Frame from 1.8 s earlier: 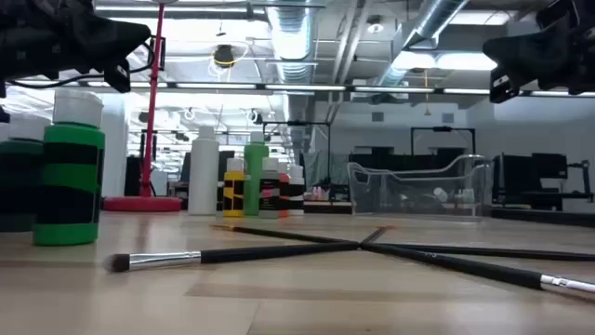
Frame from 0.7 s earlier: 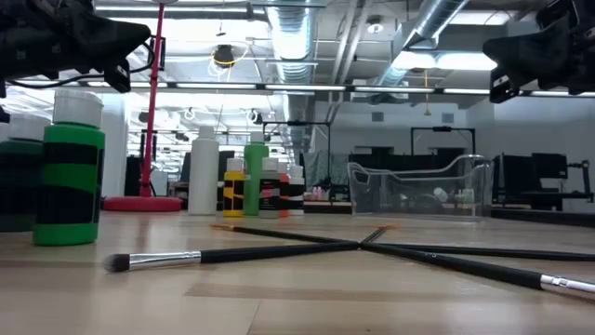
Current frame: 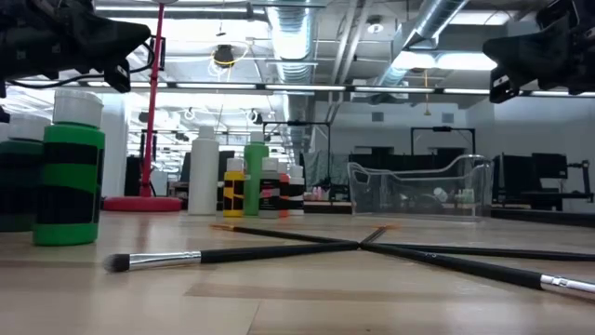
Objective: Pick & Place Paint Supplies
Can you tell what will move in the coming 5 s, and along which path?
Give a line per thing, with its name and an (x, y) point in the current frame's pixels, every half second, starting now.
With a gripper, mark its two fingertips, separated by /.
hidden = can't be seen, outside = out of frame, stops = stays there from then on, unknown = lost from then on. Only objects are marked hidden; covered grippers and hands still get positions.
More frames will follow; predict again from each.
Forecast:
robot's left gripper: (149, 34)/(148, 33) (149, 34)/(148, 33) (148, 30)/(148, 29) (149, 27)/(148, 26) (158, 37)/(158, 36) (180, 33)/(180, 24) (207, 40)/(216, 34) (200, 71)/(208, 66) (204, 89)/(213, 86) (200, 109)/(214, 109) (197, 121)/(212, 121)
robot's right gripper: (485, 49)/(484, 50) (485, 47)/(484, 48) (490, 13)/(489, 14) (489, 19)/(488, 20) (489, 18)/(488, 20) (489, 18)/(488, 19) (483, 23)/(482, 24) stops

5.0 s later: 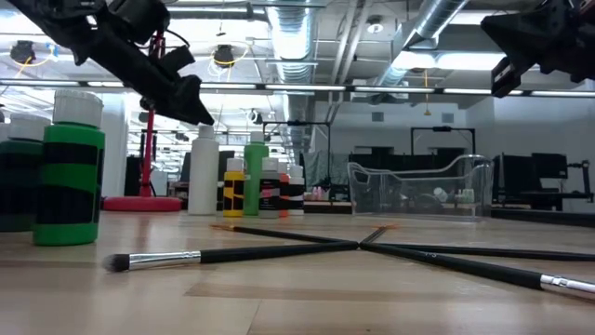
tall white paint bottle: (204, 172) (204, 172) (203, 172) (206, 150) (236, 113) (281, 76) (326, 69) (355, 88) (360, 112) (366, 136) (367, 143)
robot's left gripper: (197, 121)/(212, 121) (202, 128)/(215, 128) (208, 136)/(213, 137) (206, 114)/(211, 113) (226, 60)/(231, 57) (272, 23)/(276, 19) (329, 30)/(333, 27) (353, 58)/(358, 55) (359, 86)/(364, 85) (363, 103)/(368, 101) (364, 105)/(369, 104)

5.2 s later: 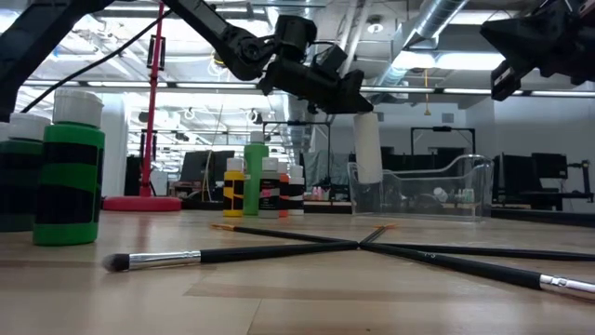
tall white paint bottle: (367, 143) (366, 152) (364, 166) (365, 174) stops
robot's left gripper: (364, 107)/(369, 105) (361, 115)/(366, 113) (364, 132)/(369, 131) (363, 135)/(370, 134) (361, 132)/(372, 130) (326, 25)/(338, 15) outside (182, 10)/(182, 10) (186, 68)/(186, 68) (184, 90)/(184, 89) (184, 89)/(184, 89)
robot's right gripper: (482, 29)/(481, 30) (482, 29)/(482, 30) (482, 29)/(482, 30) (482, 29)/(482, 30) (482, 29)/(481, 30) (474, 27)/(470, 33) (460, 22)/(460, 28) (392, 37)/(395, 40) (311, 62)/(314, 64) (272, 96)/(278, 99) (269, 98)/(281, 103)

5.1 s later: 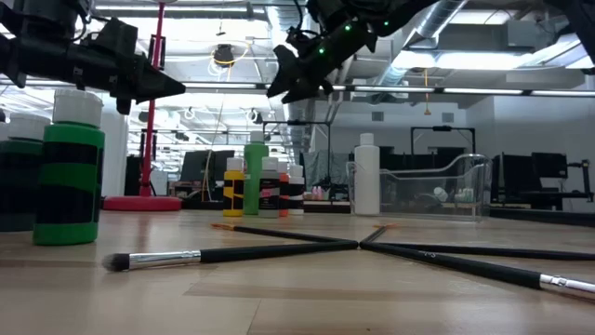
tall light green paint bottle: (256, 175) (256, 175) (256, 175) (256, 175) (256, 175) (257, 174) (257, 167) (290, 100) (366, 65) (396, 107) (395, 145)
robot's left gripper: (184, 90)/(184, 90) (178, 112)/(178, 111) (178, 111)/(178, 111) (166, 114)/(166, 114) stops
robot's right gripper: (266, 96)/(281, 102) (253, 107)/(271, 113) (249, 121)/(267, 126) (248, 128)/(266, 133) (248, 134)/(265, 139) (252, 137)/(259, 140) (252, 133)/(258, 136) (284, 61)/(289, 65) (368, 20)/(373, 24) (390, 76)/(396, 79) (389, 118)/(395, 120)

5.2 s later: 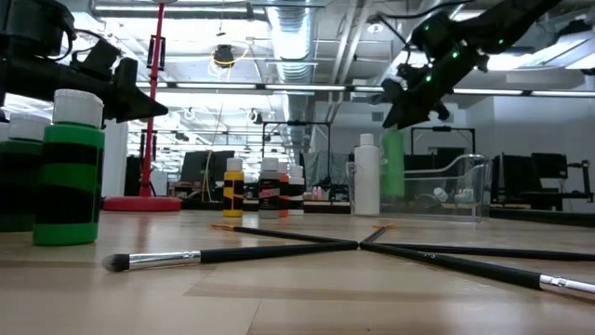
tall light green paint bottle: (393, 159) (387, 175) stops
robot's right gripper: (384, 127)/(391, 129) (377, 146)/(384, 148) (378, 146)/(386, 148) (371, 117)/(386, 121) (327, 79)/(340, 87) (290, 133)/(305, 136) (289, 162)/(304, 163) (287, 164)/(301, 167) (288, 164)/(303, 166) (289, 165)/(303, 168) (285, 178)/(300, 181)

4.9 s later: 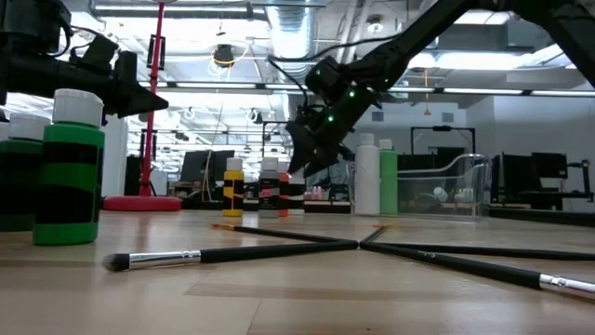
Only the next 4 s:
small white bottle with black stripes: (296, 191) (296, 191) (296, 191) (296, 191) (296, 191) (297, 184) (315, 147) (384, 103) (404, 145)
robot's right gripper: (287, 173)/(302, 176) (285, 175)/(299, 178) (287, 168)/(298, 171) (291, 171)/(301, 173) (289, 170)/(297, 172) (291, 170)/(298, 172) (305, 114)/(311, 117) (381, 67)/(388, 70) (398, 135)/(405, 136)

